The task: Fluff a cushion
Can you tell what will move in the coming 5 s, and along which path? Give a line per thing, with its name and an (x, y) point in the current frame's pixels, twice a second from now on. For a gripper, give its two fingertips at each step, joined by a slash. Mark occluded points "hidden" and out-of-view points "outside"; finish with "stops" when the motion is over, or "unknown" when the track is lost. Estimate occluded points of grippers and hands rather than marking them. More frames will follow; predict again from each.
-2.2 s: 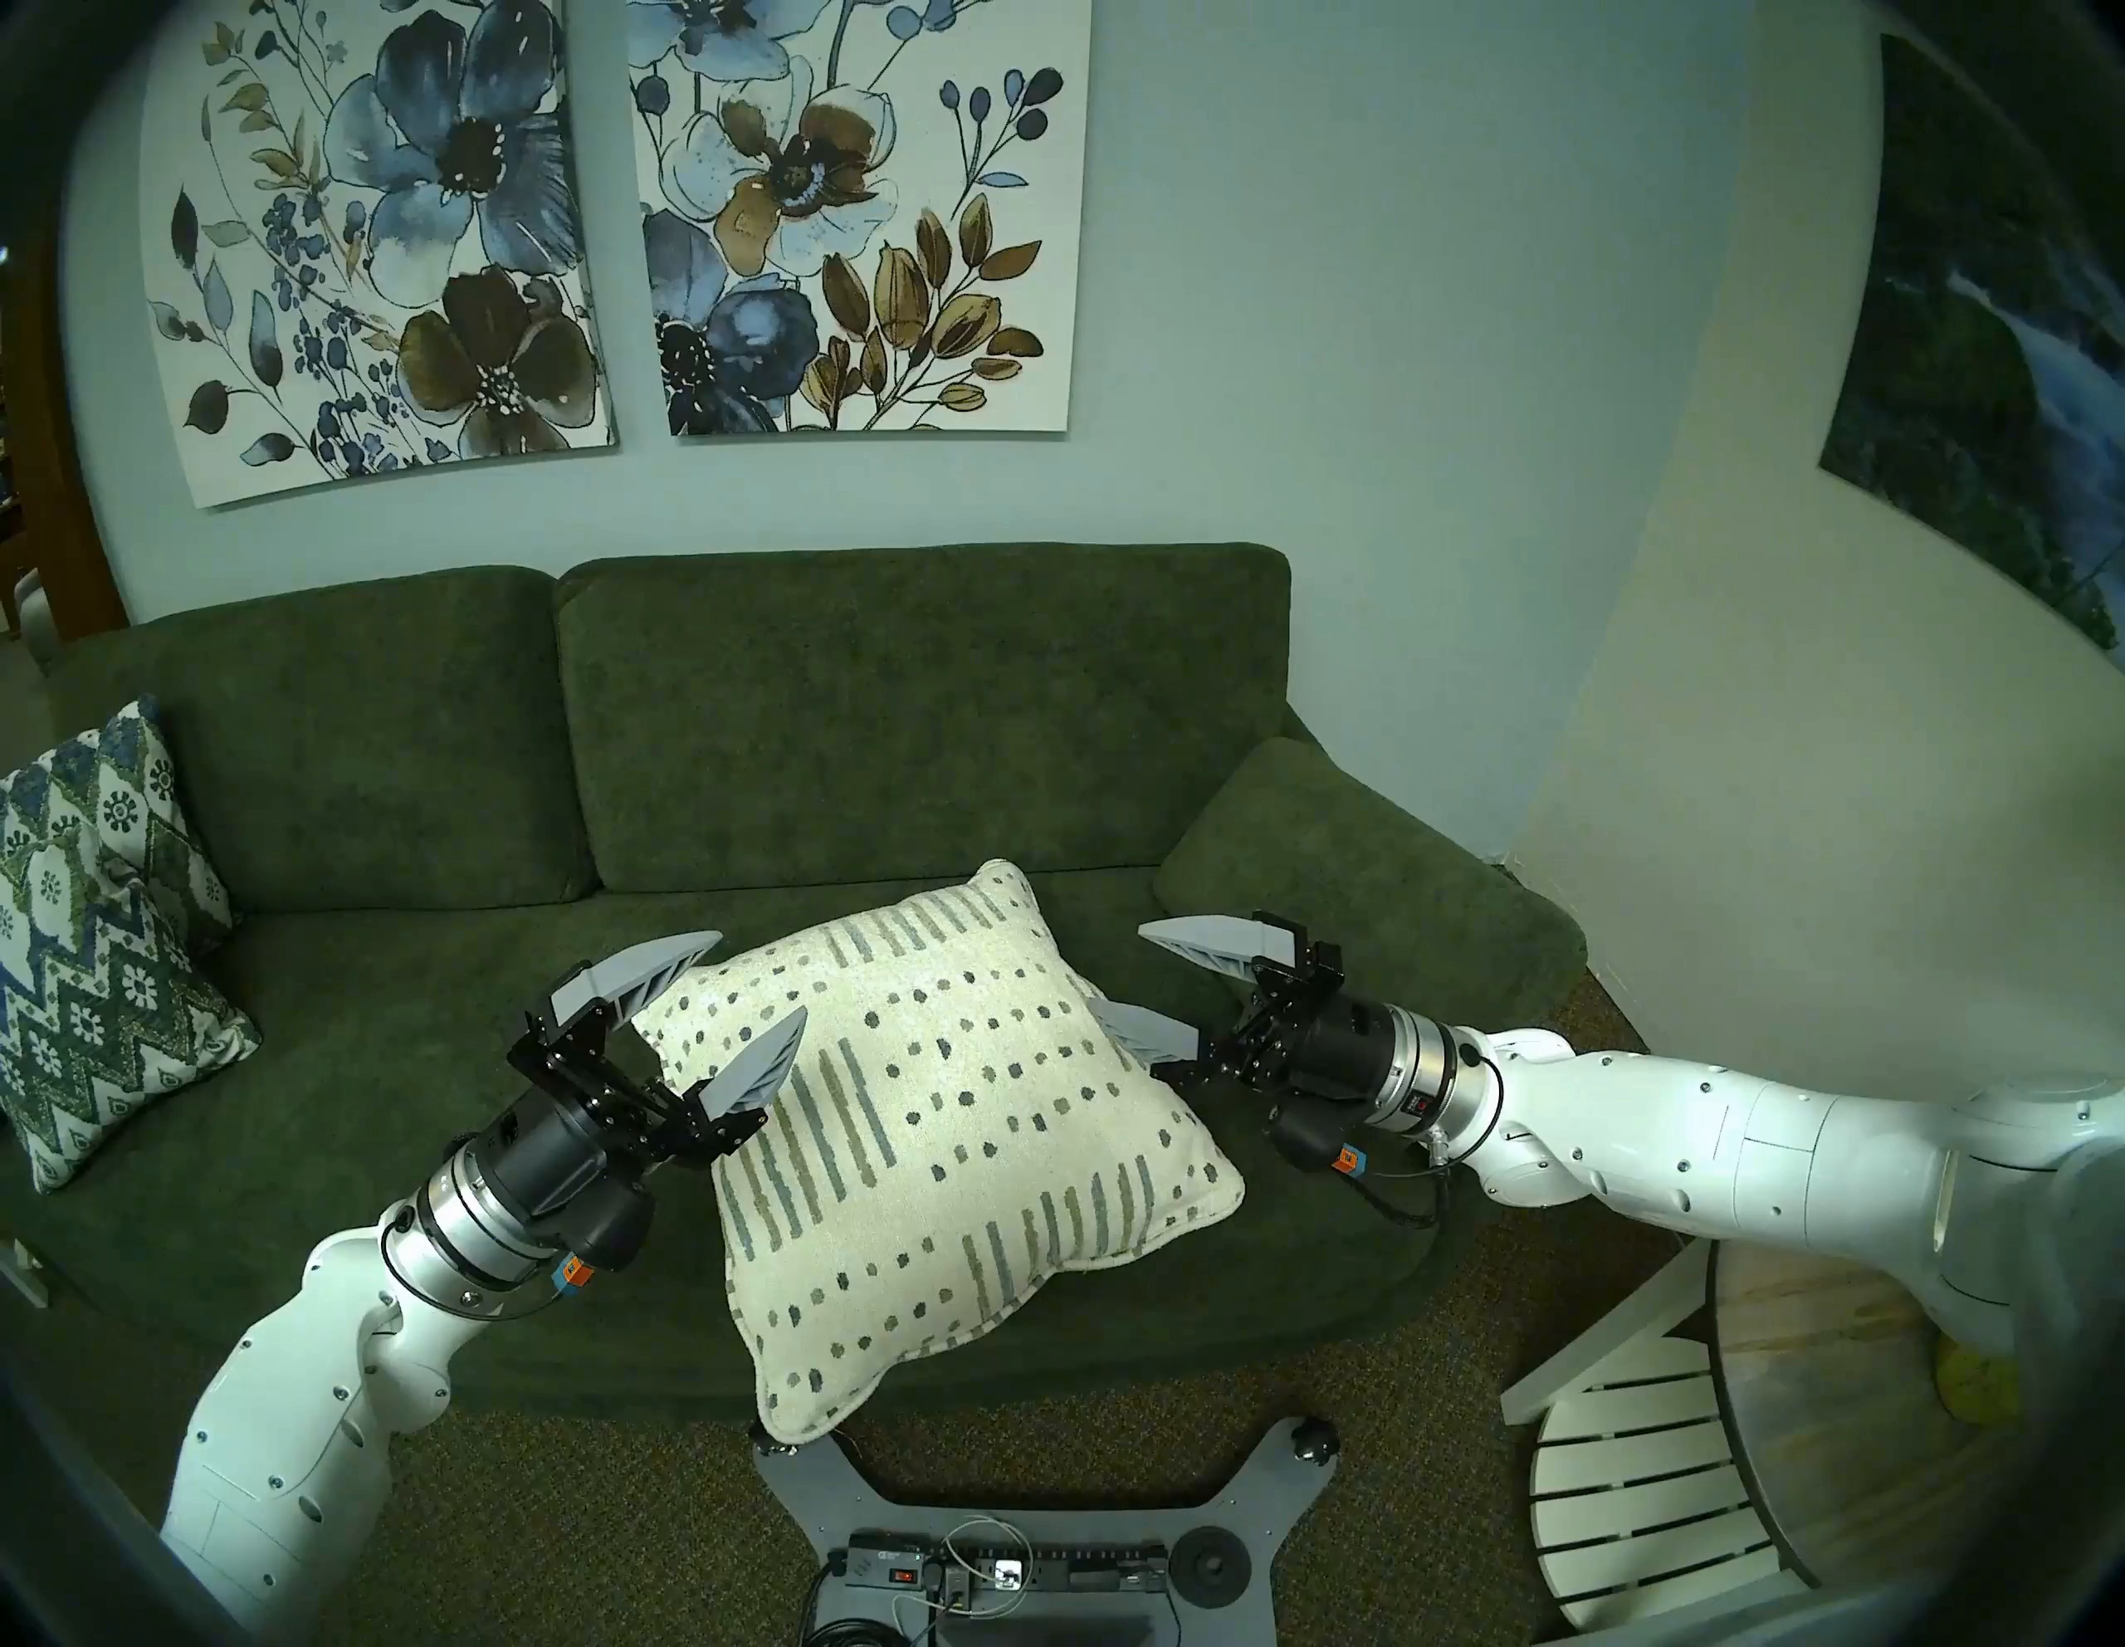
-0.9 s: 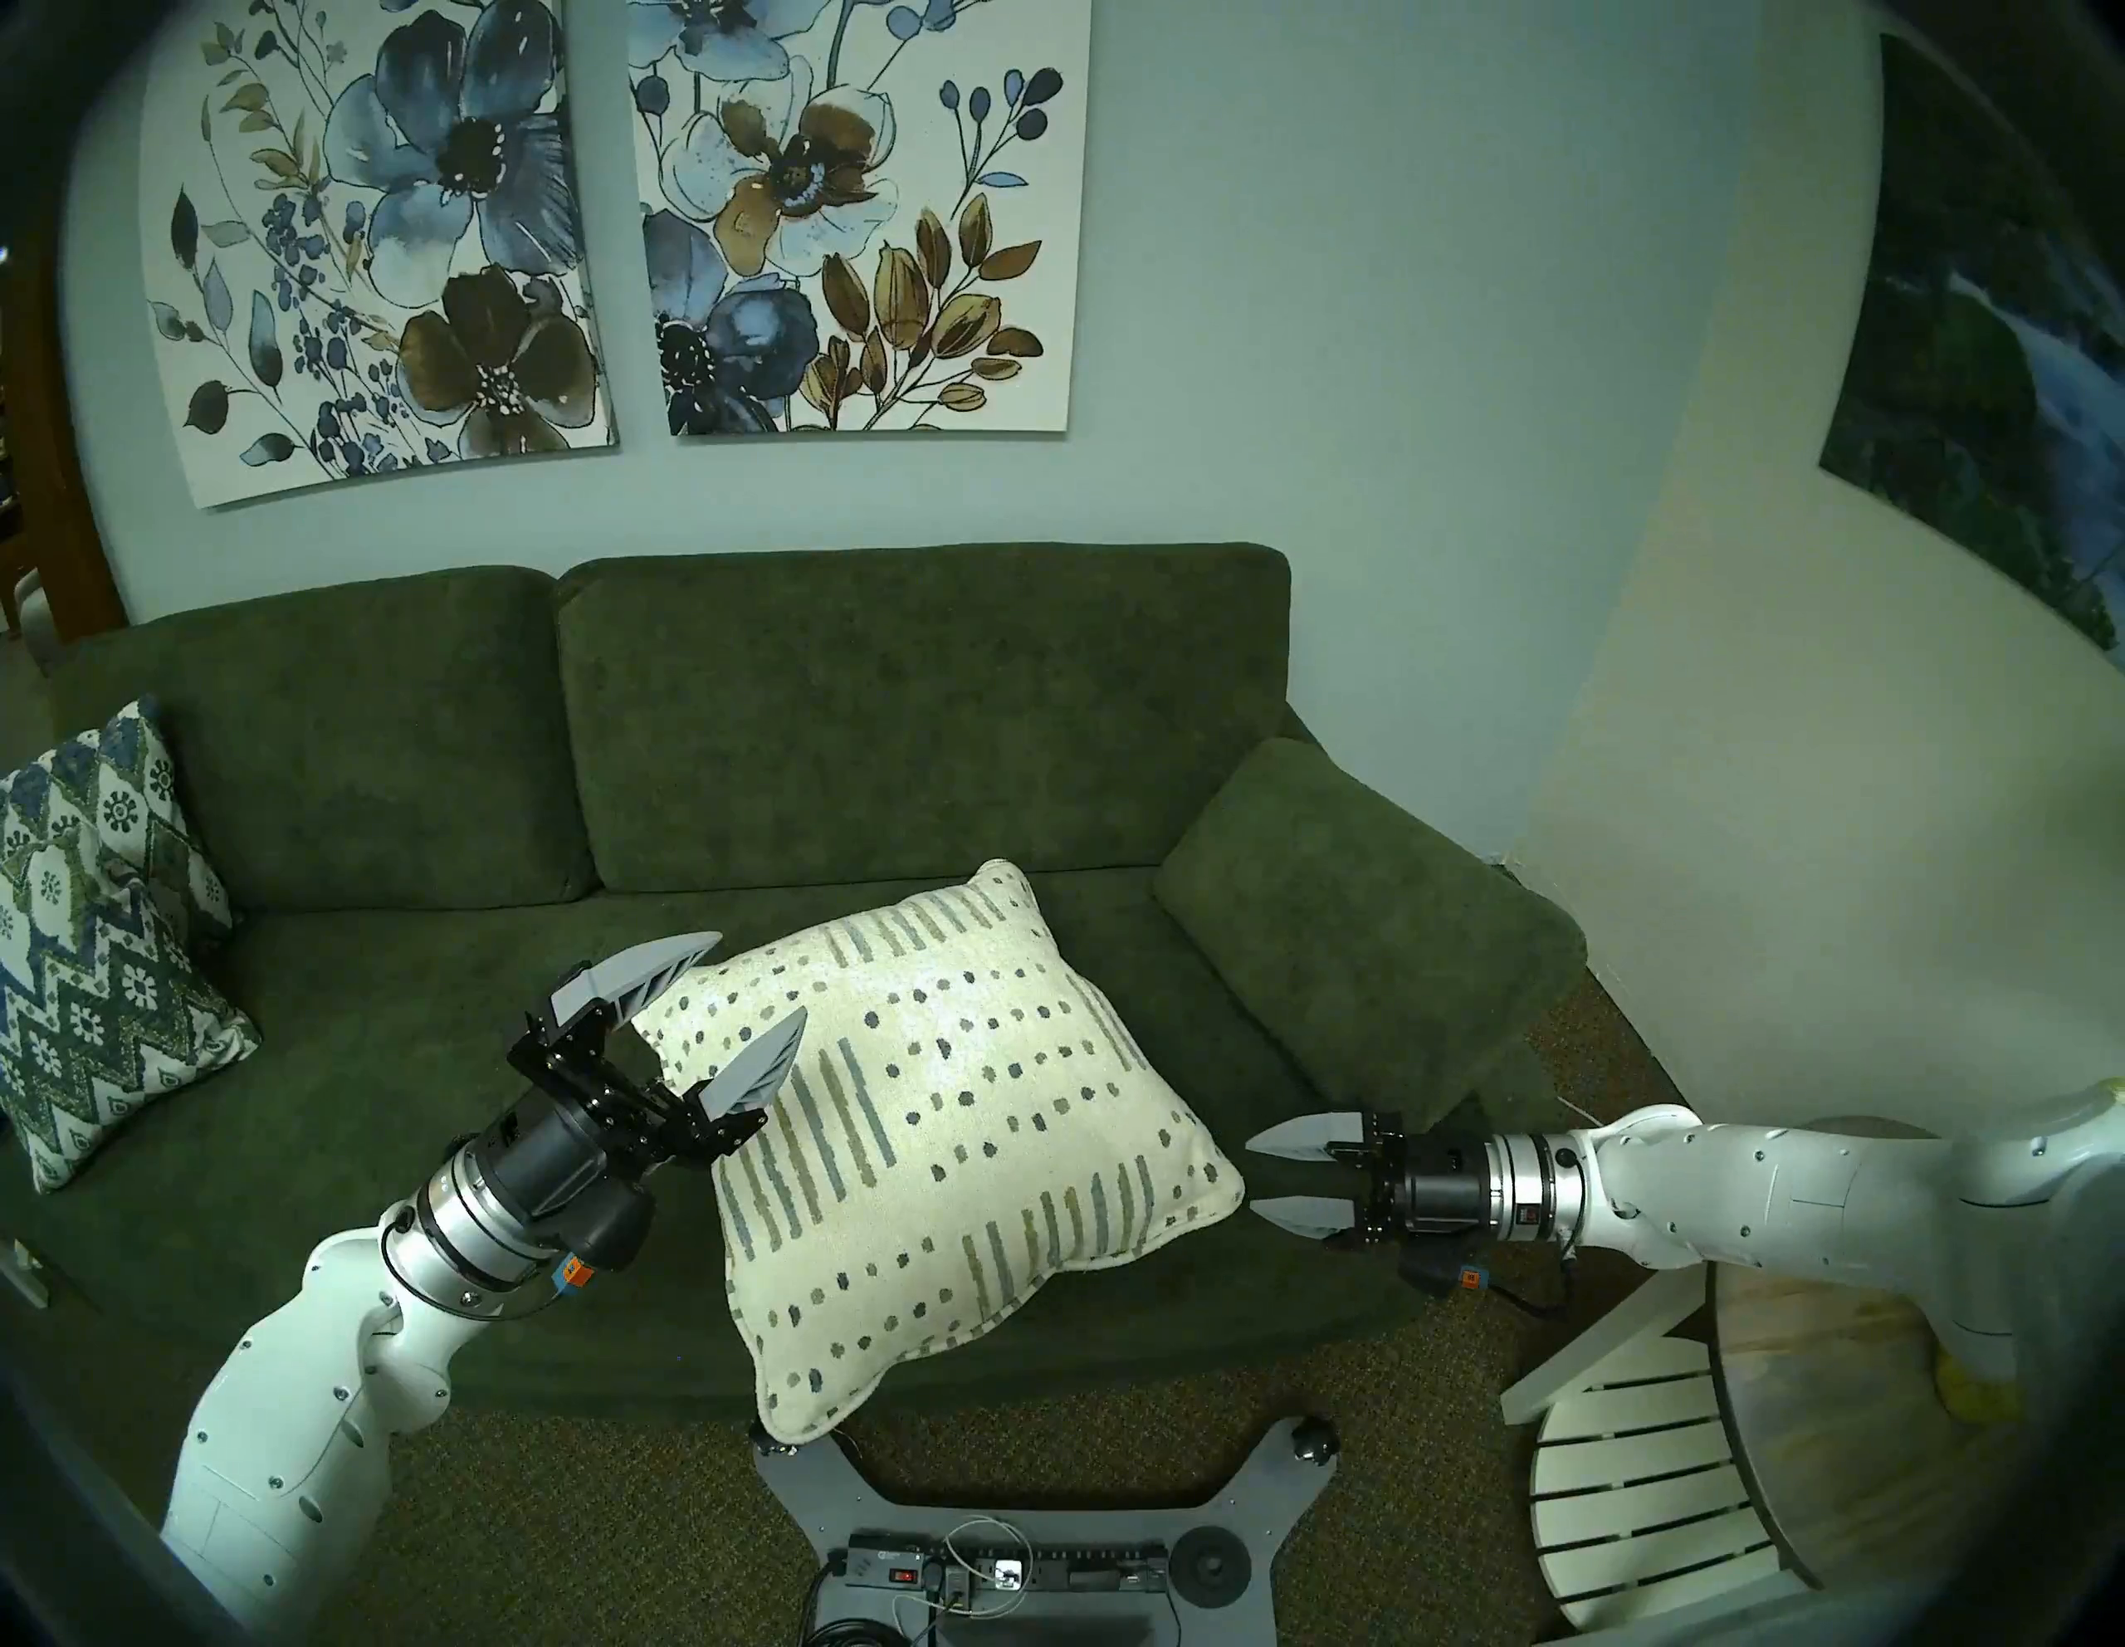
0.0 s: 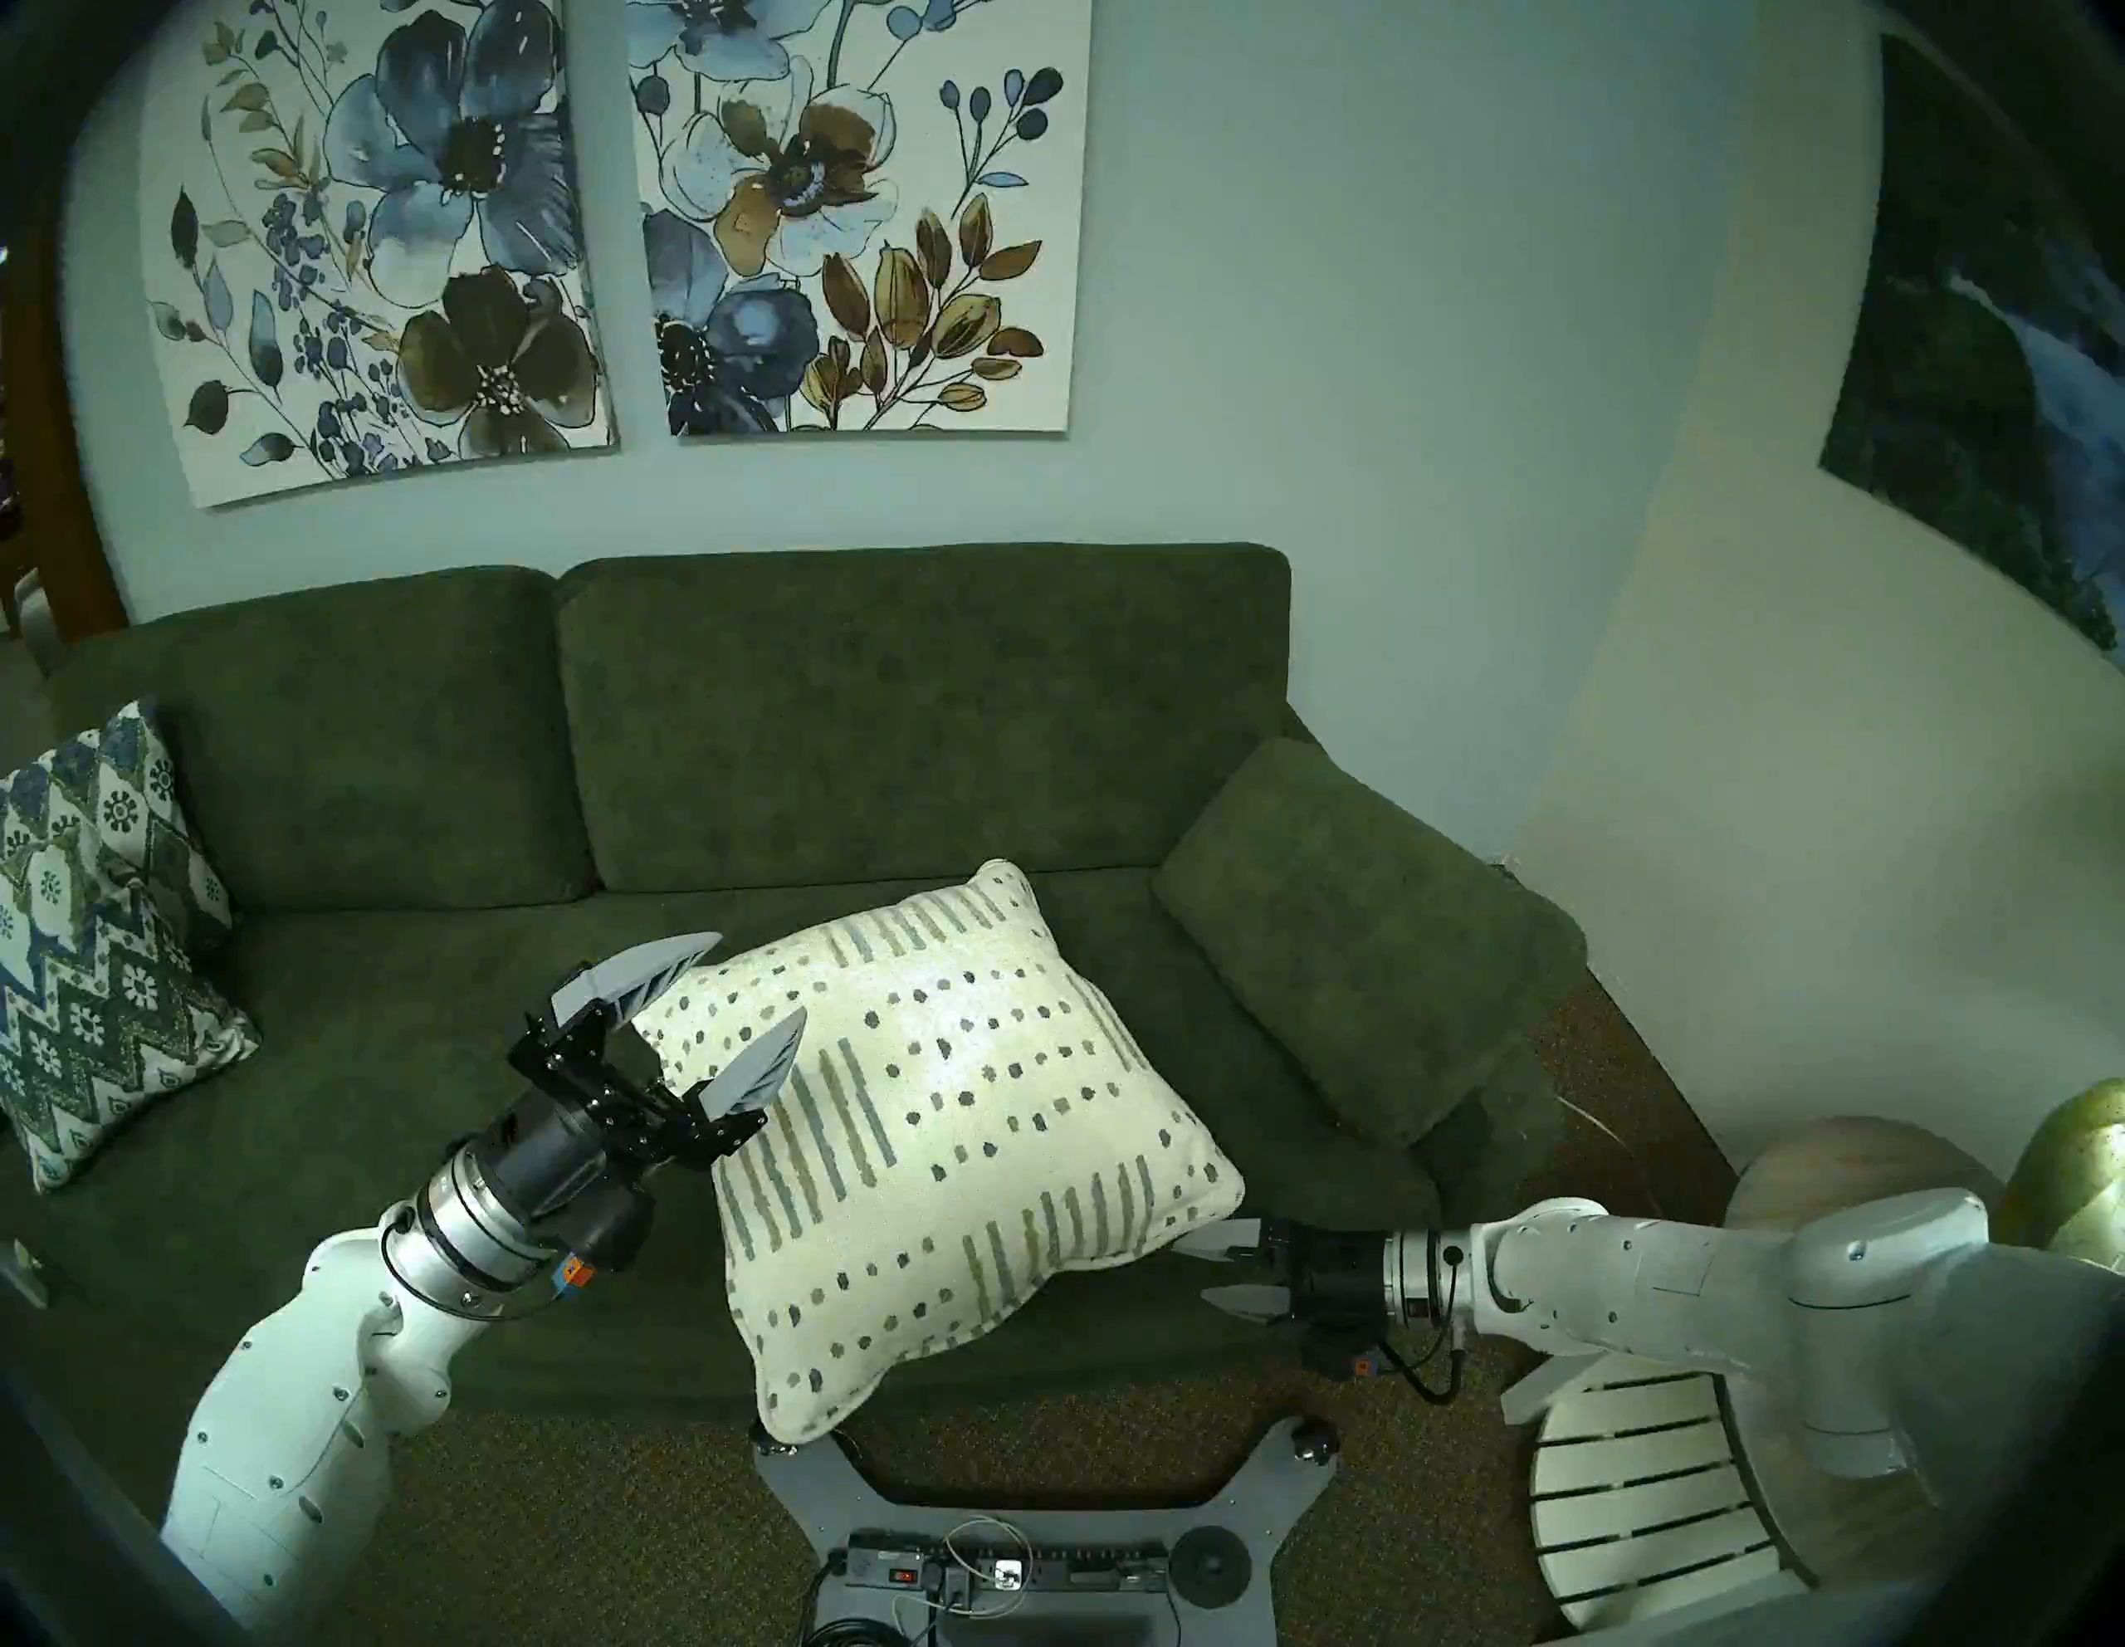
robot's left gripper: (649, 985)/(743, 1052) (649, 985)/(743, 1052) (649, 986)/(743, 1052) (649, 986)/(742, 1052) (649, 986)/(742, 1053) (652, 986)/(745, 1053) (650, 1117)/(729, 1187) (633, 1319)/(704, 1396) (680, 1412)/(741, 1497) (729, 1501)/(744, 1575) (678, 1363)/(681, 1428)
robot's right gripper: (1227, 1249)/(1251, 1294) (1282, 1183)/(1297, 1228) (1260, 1181)/(1273, 1222) (1209, 1172)/(1224, 1212) (1186, 1167)/(1190, 1176) (1180, 1172)/(1182, 1174) stops

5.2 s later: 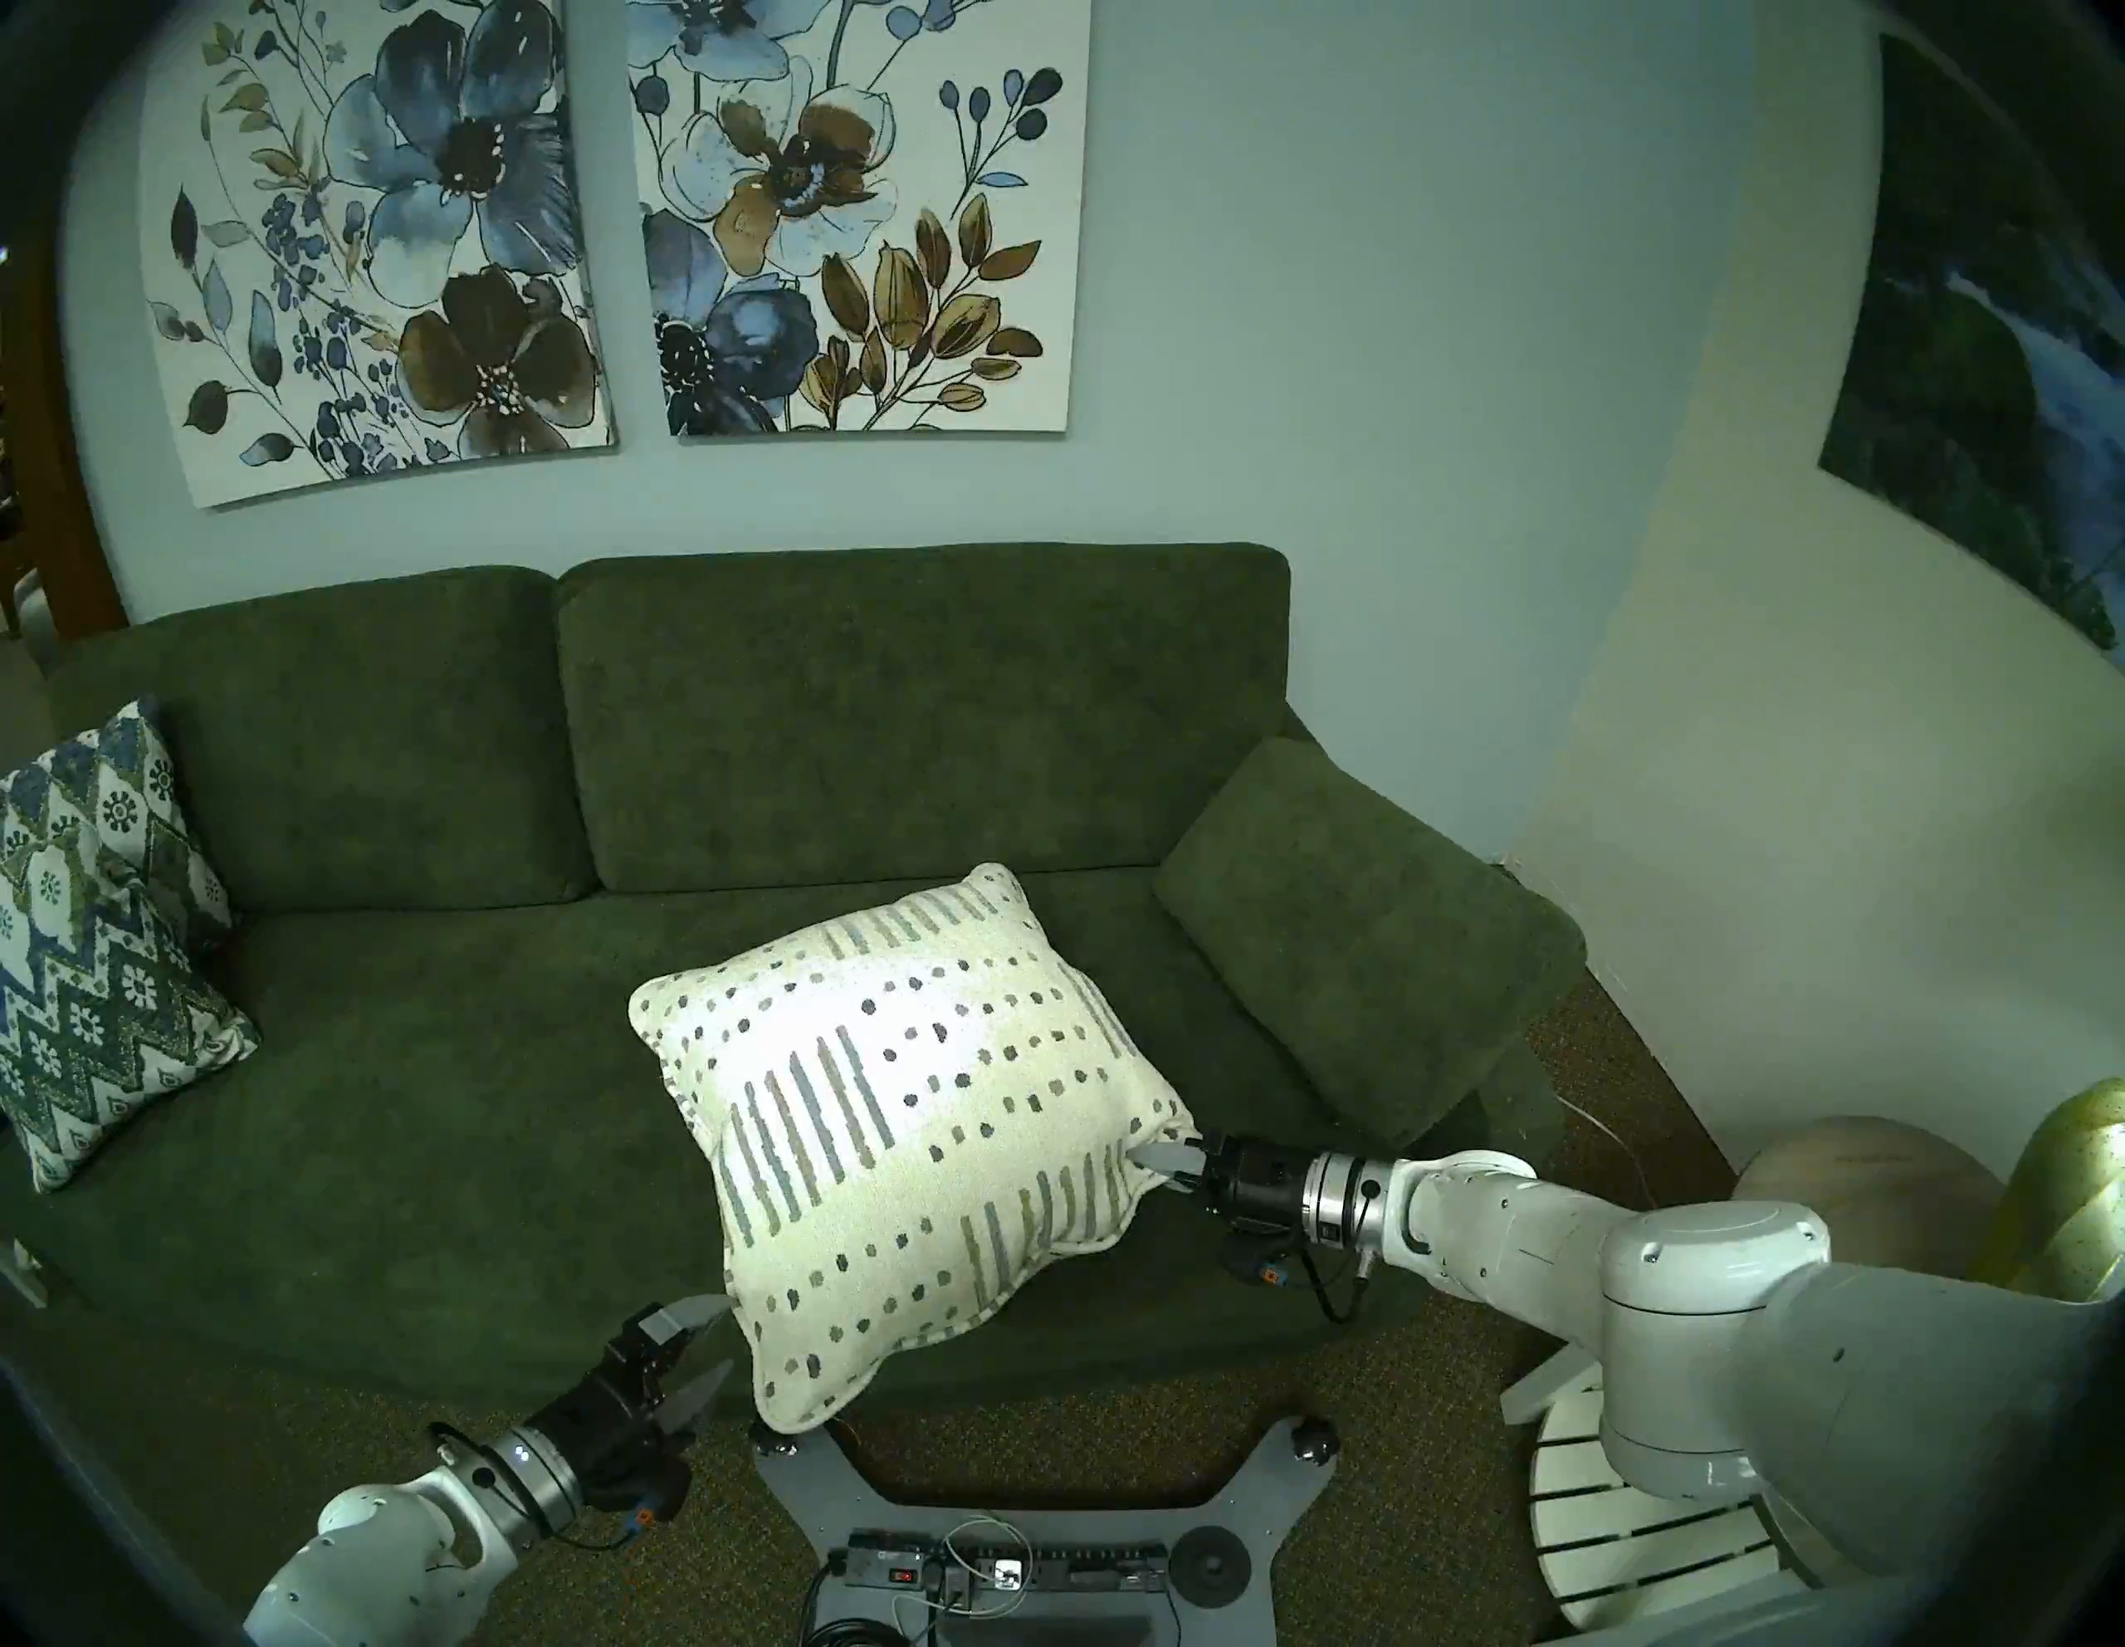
cream cushion with gray dots and stripes: (917, 1126) (919, 1119) (930, 1098) (933, 1060) (899, 978) (831, 896) (786, 837) (747, 784) (817, 1079) (873, 1318) (887, 1332)
robot's left gripper: (689, 1329)/(692, 1392) (748, 1267)/(755, 1328) (824, 1246)/(844, 1304) (795, 1187)/(799, 1195) (690, 992)/(692, 996) (657, 816)/(658, 818) (643, 642)/(645, 644) (699, 531)/(702, 533) (790, 862)/(791, 864) (754, 1103)/(754, 1113) (731, 1115)/(738, 1172)
robot's right gripper: (1172, 1165)/(1174, 1168) (1173, 1163)/(1175, 1166) (1187, 1156)/(1188, 1159) (1184, 1152)/(1185, 1154) (1126, 1133)/(1127, 1136) (1111, 982)/(1111, 984) (1095, 862)/(1095, 864) (1059, 865)/(1059, 865) (1088, 1070)/(1090, 1070) (1105, 1147)/(1106, 1147) (1082, 1116)/(1084, 1116)

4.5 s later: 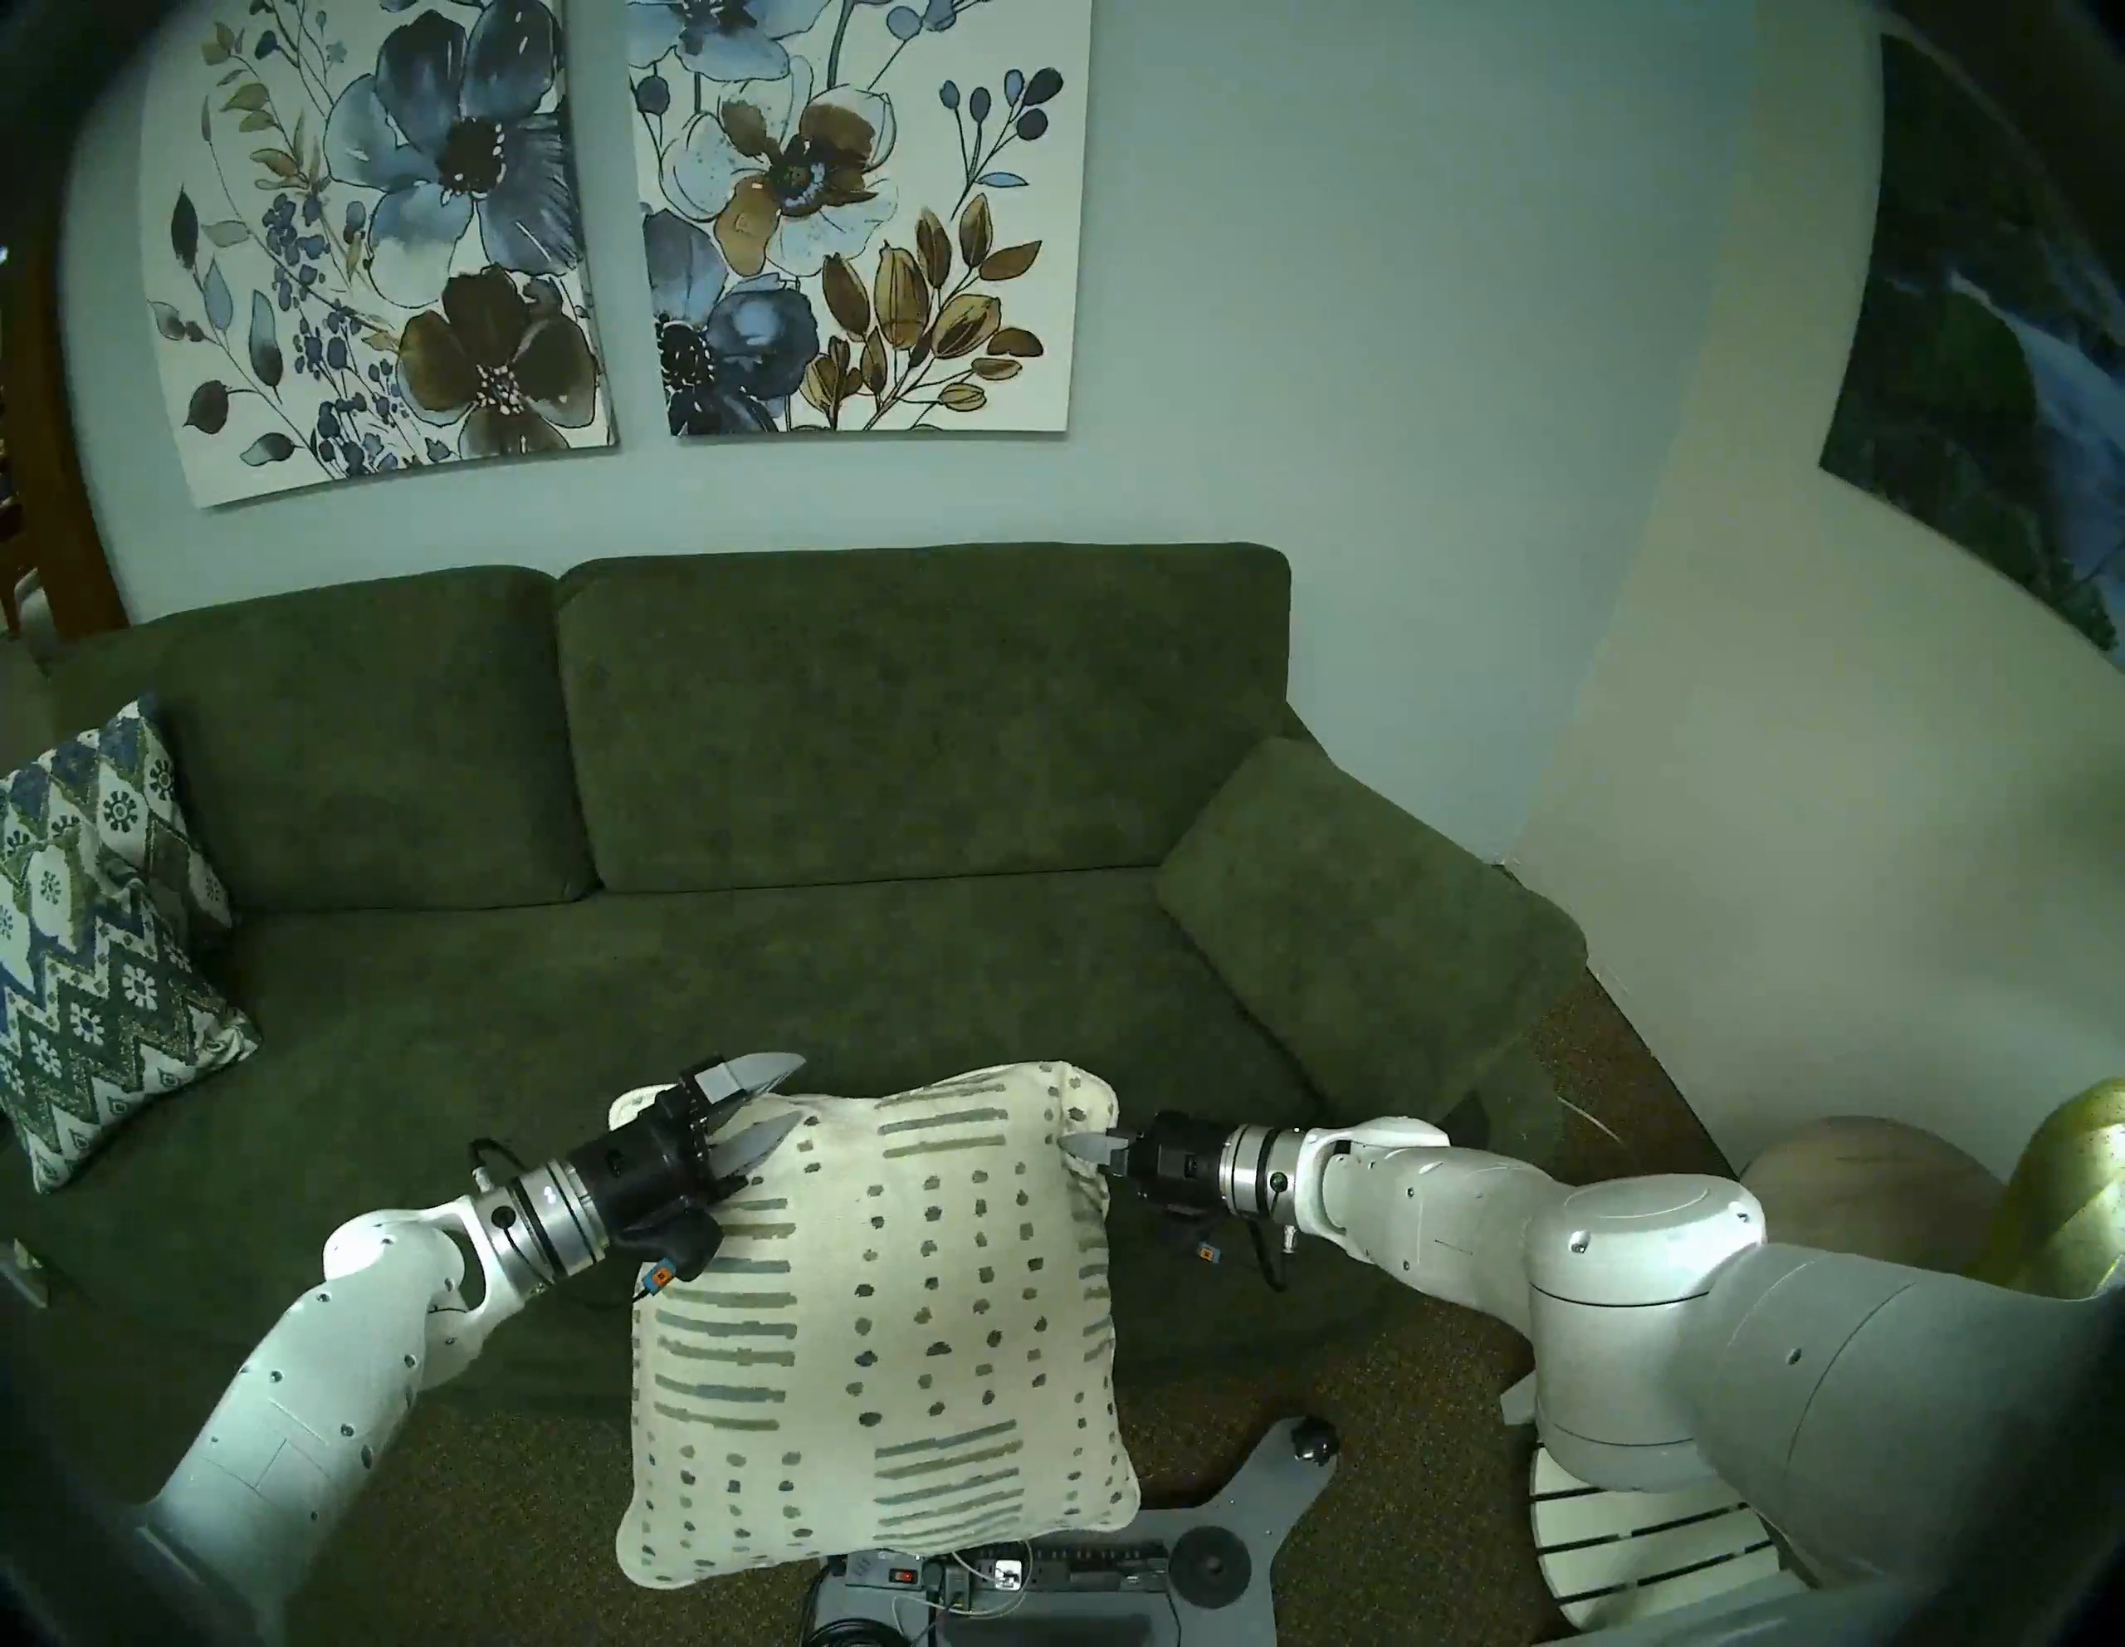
cream cushion with gray dots and stripes: (873, 1318) (887, 1332) (897, 1332) (893, 1308) (913, 1282) (916, 1240) (906, 1184) (893, 1127) (893, 1096) (907, 1006) (909, 862)
robot's left gripper: (754, 1103)/(754, 1113) (731, 1115)/(738, 1172) (683, 1094)/(708, 1152) (596, 941)/(660, 998) (658, 1089)/(713, 1158) (639, 1147)/(699, 1219) (604, 1150)/(673, 1223) (544, 1203)/(619, 1275) (511, 1261)/(588, 1331) stops
robot's right gripper: (1105, 1147)/(1106, 1147) (1082, 1116)/(1084, 1116) (1049, 1061)/(1050, 1061) (1023, 1021)/(1024, 1022) (991, 982)/(992, 982) (992, 936)/(994, 937) (974, 879)/(976, 880) (931, 828)/(933, 828) (940, 810)/(941, 811) (955, 720)/(957, 720) (958, 595)/(959, 597)

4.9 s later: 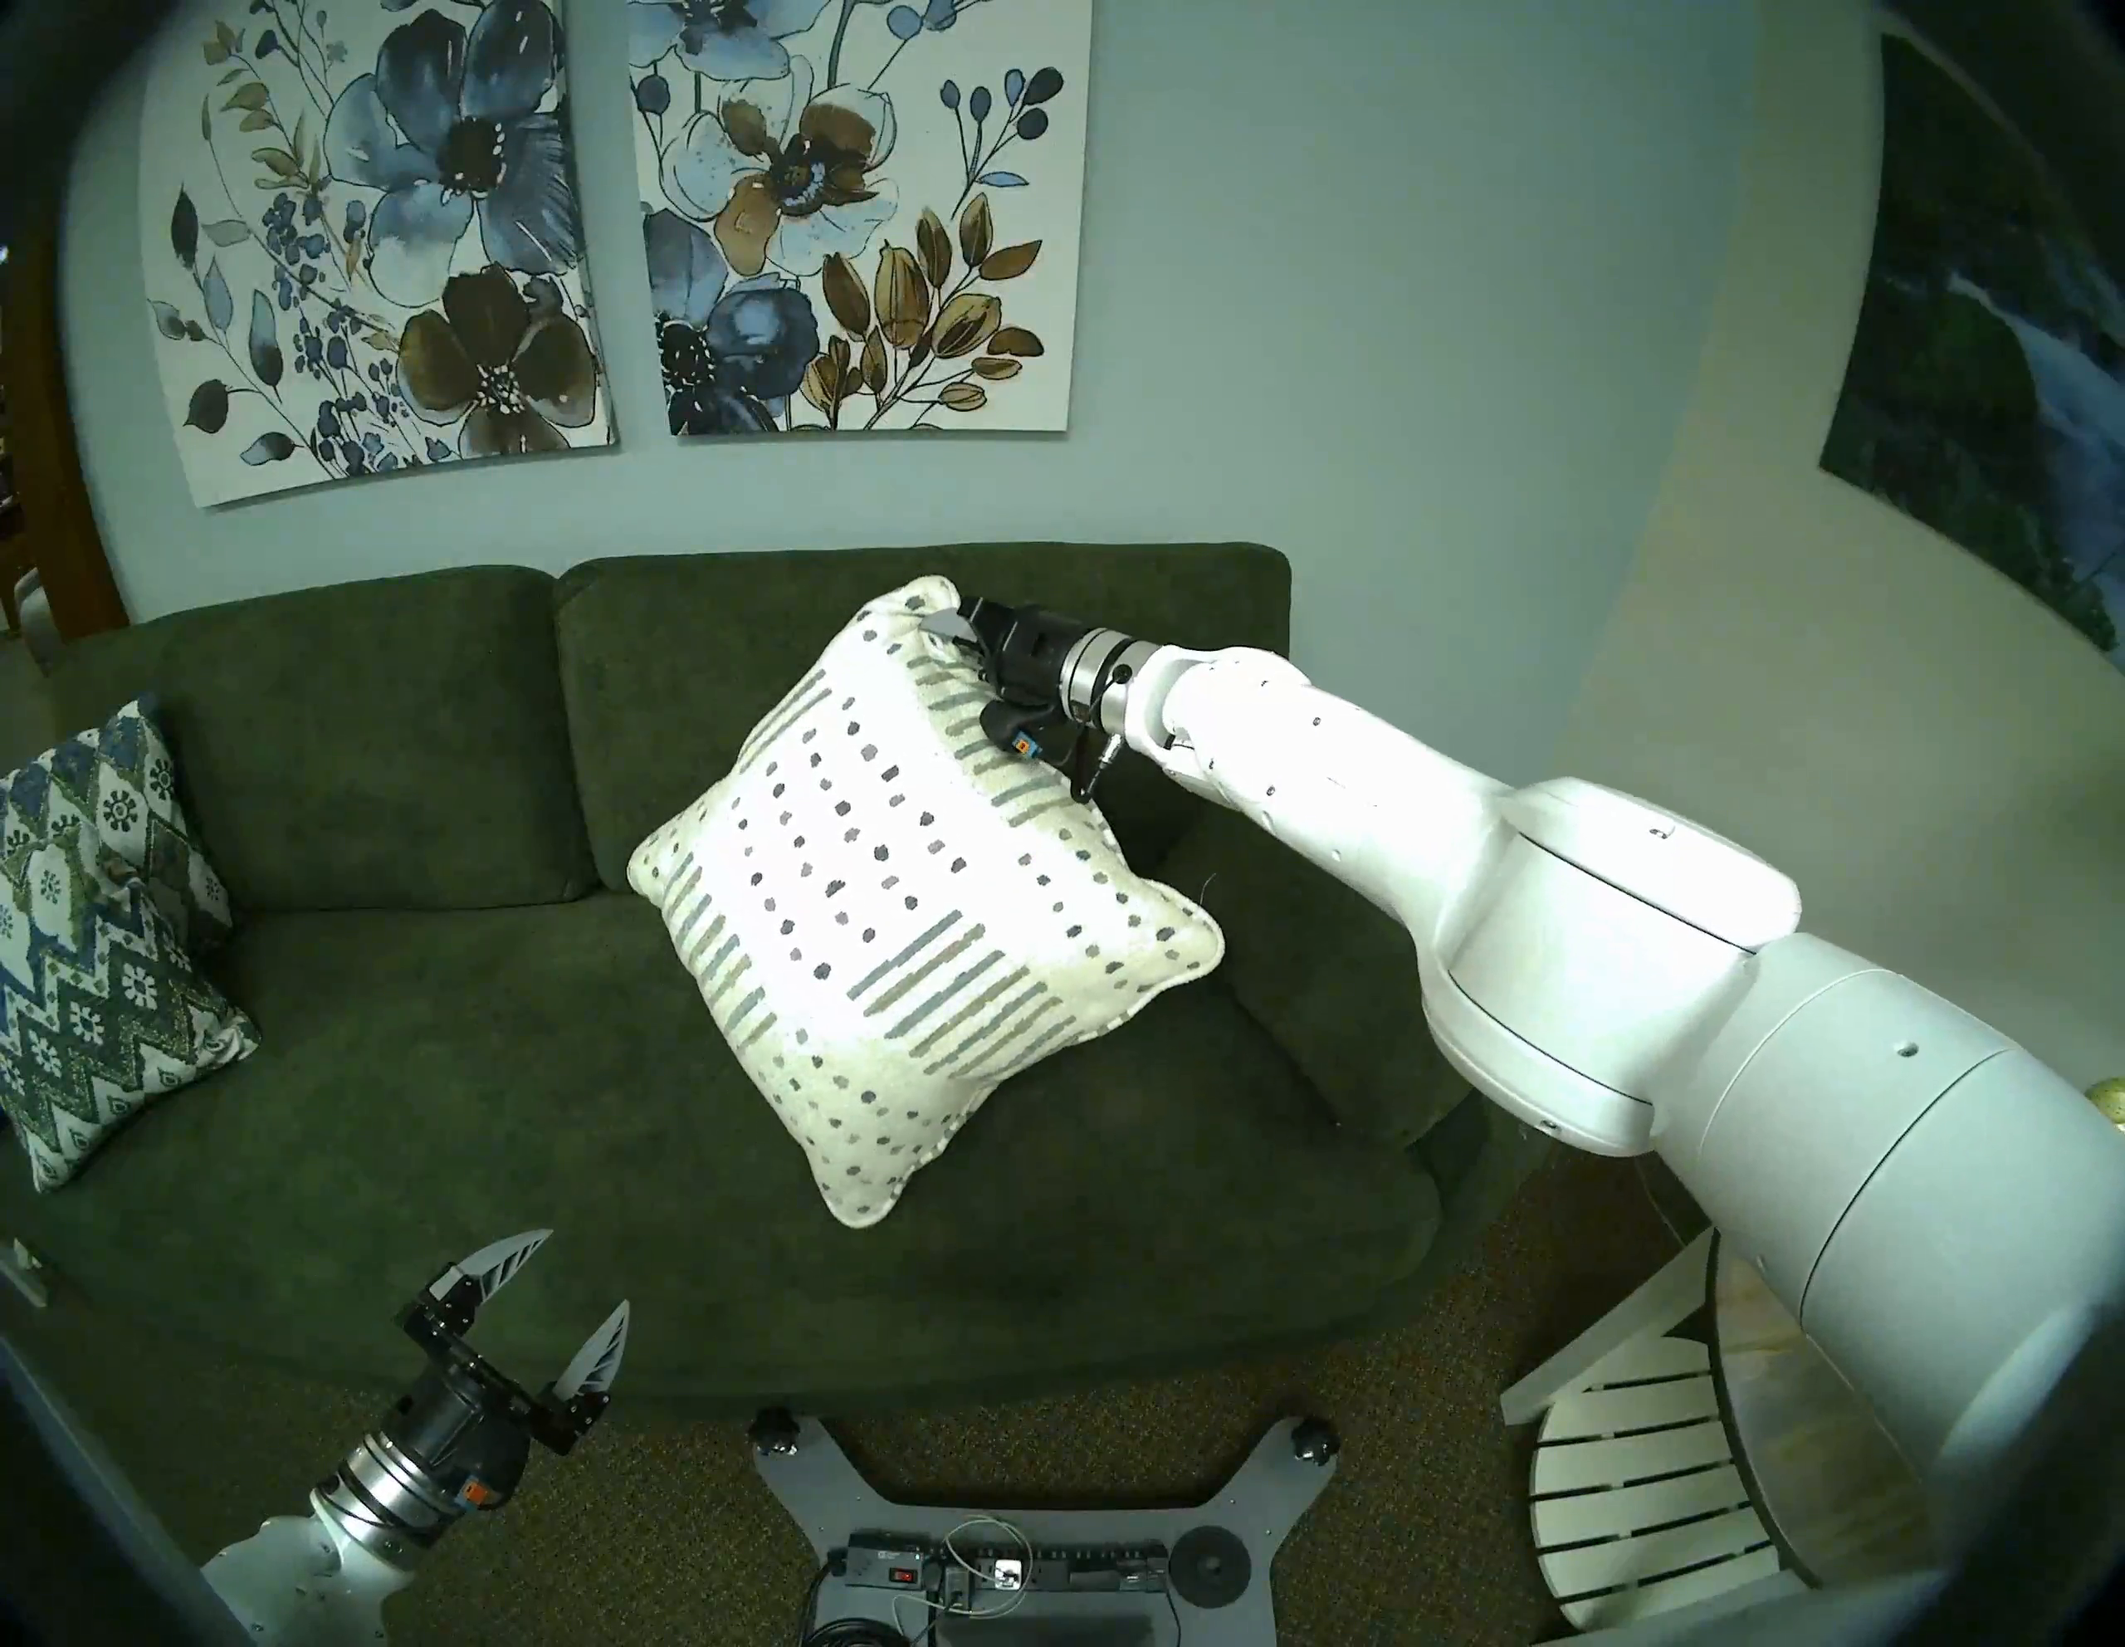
cream cushion with gray dots and stripes: (907, 900) (920, 711) (969, 823) (947, 851) (895, 883) (873, 919) (868, 962) (869, 1012) (880, 1050) (912, 1053) (952, 1055)
robot's left gripper: (500, 1278)/(581, 1346) (507, 1260)/(592, 1326) (496, 1249)/(582, 1316) (485, 1241)/(572, 1307) (484, 1239)/(572, 1305) (612, 1170)/(678, 1241) (713, 1141)/(737, 1209) (736, 1139)/(733, 1202) (758, 1160)/(738, 1216) (813, 1155)/(792, 1198) (876, 1194)/(872, 1231)
robot's right gripper: (958, 626)/(960, 627) (991, 503)/(992, 504) (1087, 728)/(1088, 729) (1057, 829)/(1058, 830) (989, 902)/(990, 902) (961, 979)/(962, 980) (972, 1037)/(973, 1037) (1019, 1173)/(1020, 1174) (1079, 1230)/(1080, 1231) (1114, 1238)/(1115, 1239) (1163, 1235)/(1164, 1235)

